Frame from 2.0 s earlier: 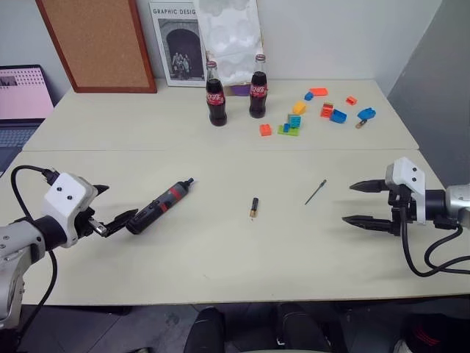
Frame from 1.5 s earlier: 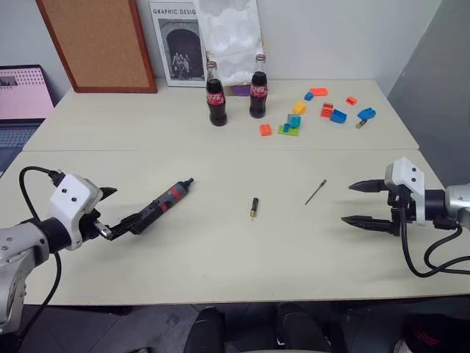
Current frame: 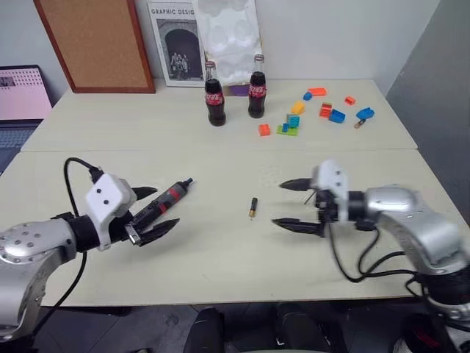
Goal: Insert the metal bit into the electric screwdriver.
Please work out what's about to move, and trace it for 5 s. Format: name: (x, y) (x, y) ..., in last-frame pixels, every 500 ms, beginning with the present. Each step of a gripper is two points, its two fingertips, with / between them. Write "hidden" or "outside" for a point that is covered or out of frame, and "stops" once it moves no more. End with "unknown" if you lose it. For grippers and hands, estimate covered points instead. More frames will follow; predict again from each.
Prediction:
black and gold battery: (254, 207) (254, 207) (254, 207) (254, 207) (254, 201) (311, 181) (367, 181) (372, 179) (378, 178) (378, 178) hidden
left gripper: (158, 190)/(180, 218) (164, 193)/(184, 223) (171, 196)/(188, 228) (173, 198)/(190, 229) (179, 187)/(196, 220) (224, 184)/(237, 219) (259, 178)/(270, 214) (282, 174)/(293, 211) (283, 174)/(296, 210) (213, 143)/(234, 171) (164, 150)/(181, 177)
right gripper: (278, 185)/(271, 221) (270, 191)/(261, 220) (261, 197)/(250, 219) (256, 203)/(248, 213) (258, 201)/(254, 206) (316, 182)/(312, 187) (372, 181)/(367, 186) (376, 179)/(371, 184) (382, 180)/(370, 187) (381, 166)/(357, 186) (290, 191)/(288, 230)

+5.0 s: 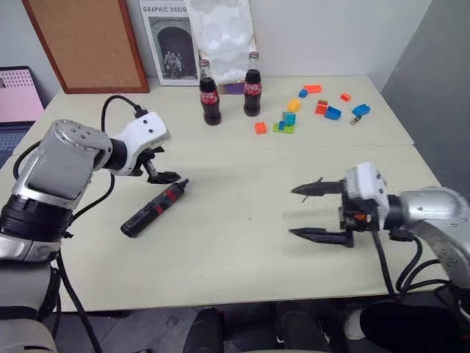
black and red electric screwdriver: (159, 207) (159, 207) (159, 207) (151, 209) (202, 178) (237, 165) (233, 173) (235, 175) stops
left gripper: (164, 150)/(181, 177) (167, 176)/(184, 193) (170, 183)/(185, 196) (173, 185)/(184, 197) (214, 149)/(227, 161) (240, 135)/(256, 144) (228, 144)/(245, 152) (231, 147)/(248, 156) stops
right gripper: (290, 191)/(288, 230) (268, 204)/(268, 246) (261, 212)/(261, 256) (261, 209)/(259, 252) (275, 203)/(272, 245) (295, 179)/(286, 218) (299, 176)/(292, 215) (303, 179)/(308, 210) (309, 182)/(322, 202) (312, 185)/(317, 189) (311, 185)/(315, 188)

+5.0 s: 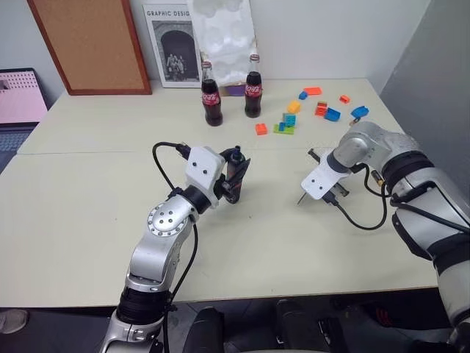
black and red electric screwdriver: (235, 176) (239, 178) (245, 181) stops
thin metal bit: (308, 192) (293, 169) (281, 140) (269, 132) (255, 129) (245, 128) (248, 131) (243, 130) (250, 126) (250, 128) (252, 131)
left gripper: (234, 149)/(251, 158) (239, 151)/(255, 161) (245, 154)/(260, 165) stops
right gripper: (311, 185)/(315, 188) (295, 169)/(296, 173) (278, 149)/(277, 153) (267, 141)/(265, 145) (254, 136)/(252, 141) (244, 133)/(242, 138) (246, 135)/(245, 140) (244, 135)/(242, 139) (248, 135)/(246, 140) (248, 137)/(246, 141) (250, 140)/(248, 145)

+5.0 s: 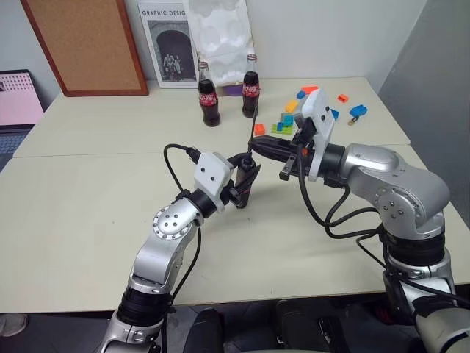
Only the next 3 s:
black and red electric screwdriver: (245, 181) (245, 181) (233, 174) (207, 159) (210, 163) (214, 160) (205, 158)
thin metal bit: (253, 132) (253, 132) (251, 132) (246, 132) (258, 166) (262, 170) (256, 167)
left gripper: (246, 154)/(261, 165) (246, 153)/(261, 165) (237, 150)/(250, 162) (219, 144)/(227, 156) (227, 158)/(226, 171) (230, 150)/(228, 181) (195, 143)/(209, 168)
right gripper: (250, 140)/(248, 145) (253, 138)/(243, 155) (275, 133)/(259, 161) (311, 135)/(297, 170) (307, 159)/(300, 197) (305, 163)/(299, 203) (315, 164)/(308, 202)

